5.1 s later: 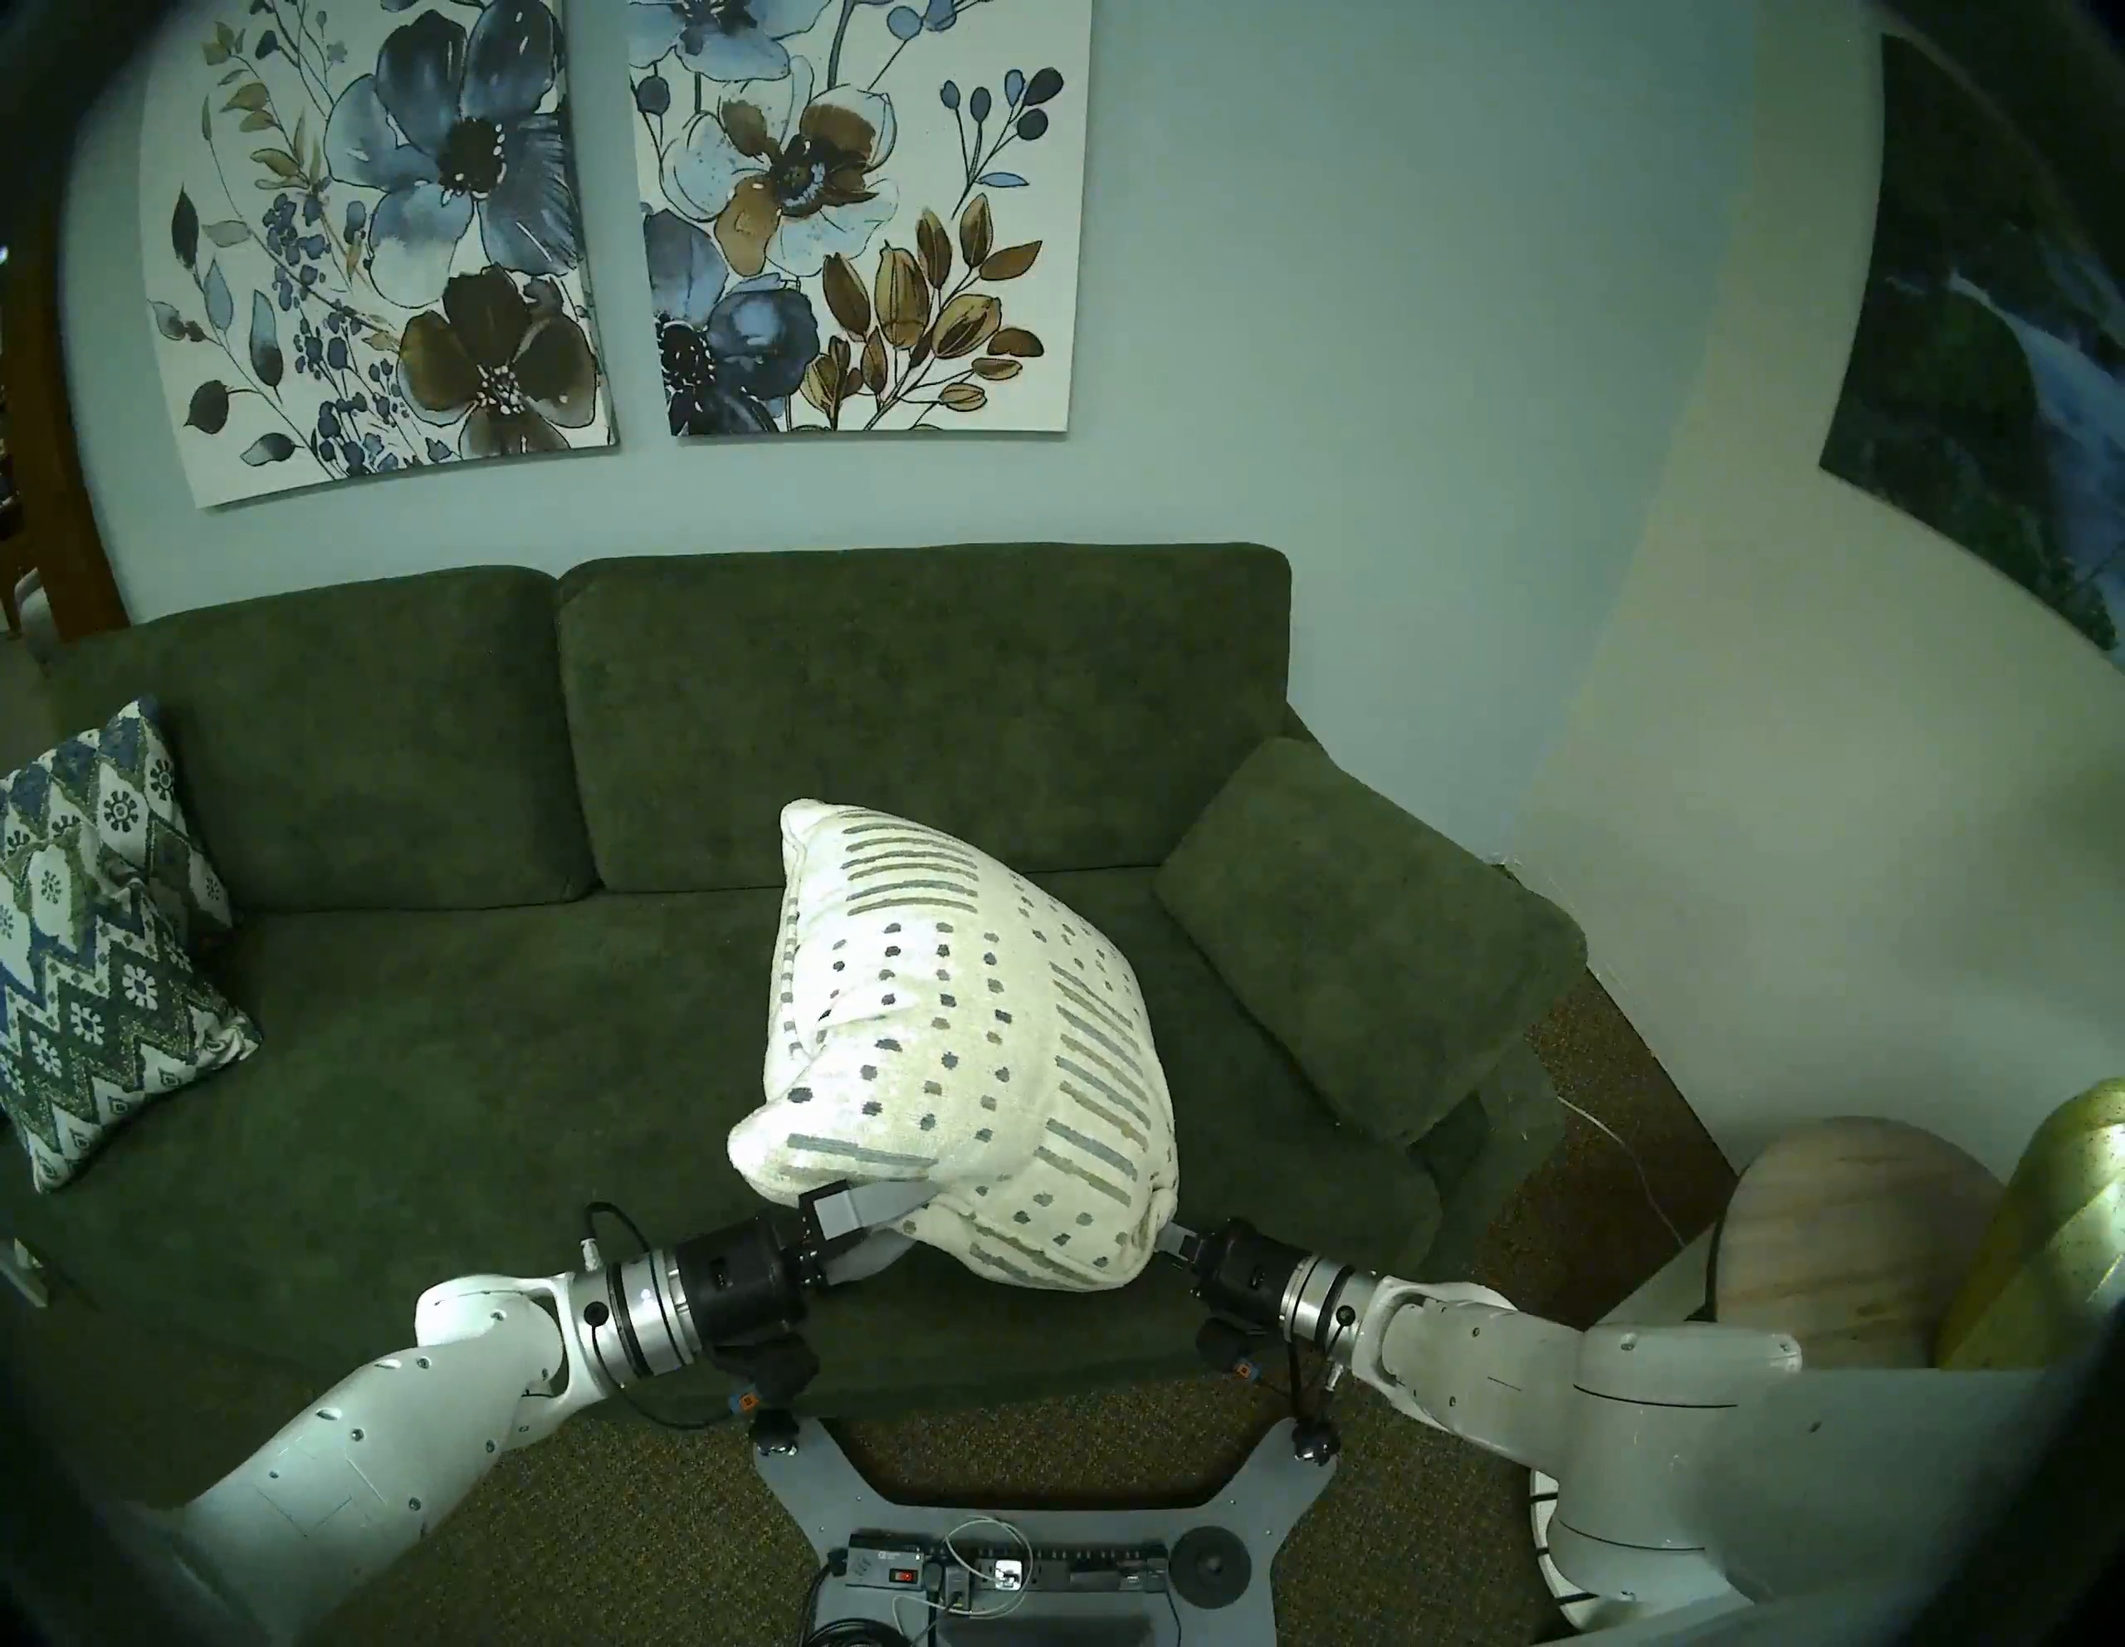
cream cushion with gray dots and stripes: (960, 1056) (947, 1073) (933, 1086) (932, 1078) (925, 1074) (918, 1063) (917, 1015) (912, 920) (877, 838) (873, 887) (909, 1076)
robot's left gripper: (875, 1208)/(874, 1243) (787, 1264)/(803, 1274) (683, 1378)/(686, 1392) (709, 1237)/(719, 1242) (691, 1191)/(684, 1216) (669, 1192)/(666, 1201) (684, 1039)/(685, 1045) (686, 864)/(690, 868) (656, 696)/(662, 698) (703, 827)/(708, 828) (745, 1090)/(747, 1094)
robot's right gripper: (1168, 1234)/(1169, 1235) (1164, 1230)/(1165, 1231) (1173, 1211)/(1174, 1212) (1184, 1198)/(1185, 1198) (1180, 1195)/(1180, 1195) (1167, 1197)/(1168, 1197) (1170, 1079)/(1170, 1079) (1203, 908)/(1204, 908) (1193, 778)/(1193, 778) (1160, 870)/(1161, 869) (1155, 1047)/(1156, 1046)

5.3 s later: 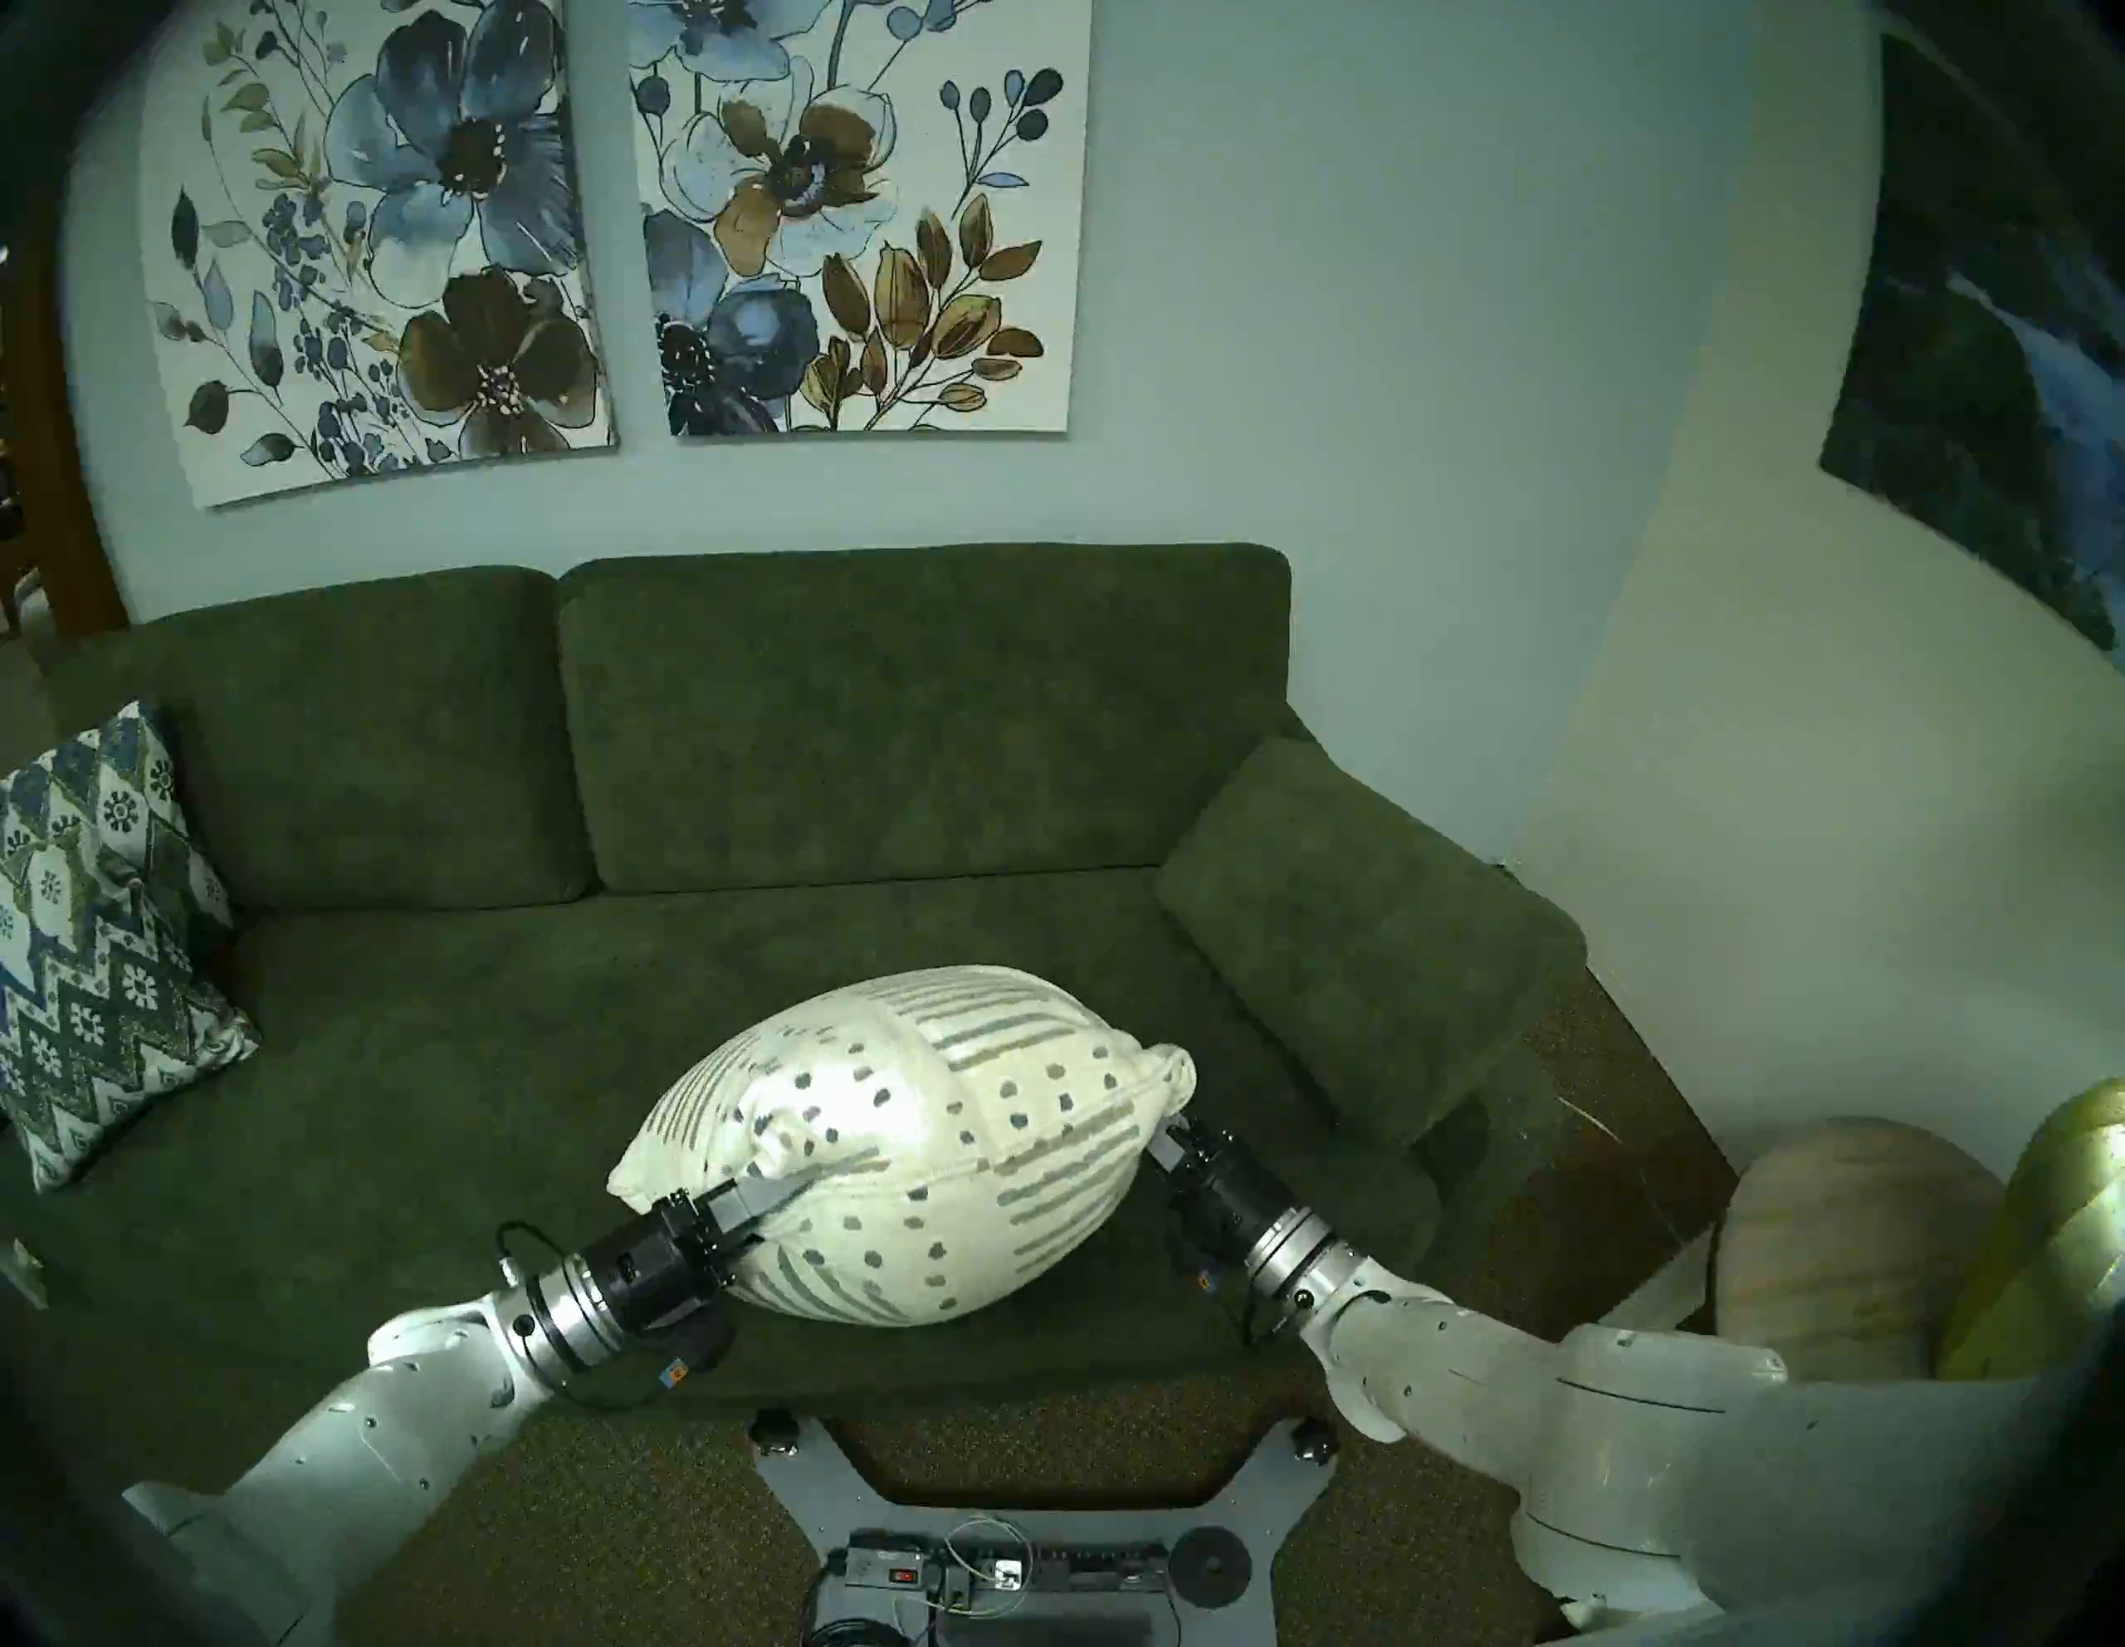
cream cushion with gray dots and stripes: (903, 1142) (912, 1077) (921, 1013) (894, 872) (828, 768) (827, 868) (843, 1015) (860, 1162) (868, 1083) (873, 976) (920, 933)
robot's left gripper: (764, 1186)/(766, 1191) (786, 1243)/(788, 1250) (746, 998)/(753, 1003) (699, 813)/(708, 816) (618, 679)/(630, 679) (617, 798)/(626, 798) (697, 1078)/(701, 1081) (728, 1226)/(731, 1231) (737, 1124)/(741, 1129) (711, 901)/(716, 907) (807, 856)/(810, 863)
robot's right gripper: (1158, 1123)/(1159, 1122) (1162, 1169)/(1163, 1169) (1167, 989)/(1168, 989) (1166, 852)/(1167, 852) (1112, 775)/(1114, 775) (1115, 867)/(1116, 866) (1139, 1054)/(1141, 1053) (1141, 1155)/(1143, 1153) (1156, 1105)/(1157, 1104) (1161, 954)/(1162, 953) (1170, 892)/(1172, 892)

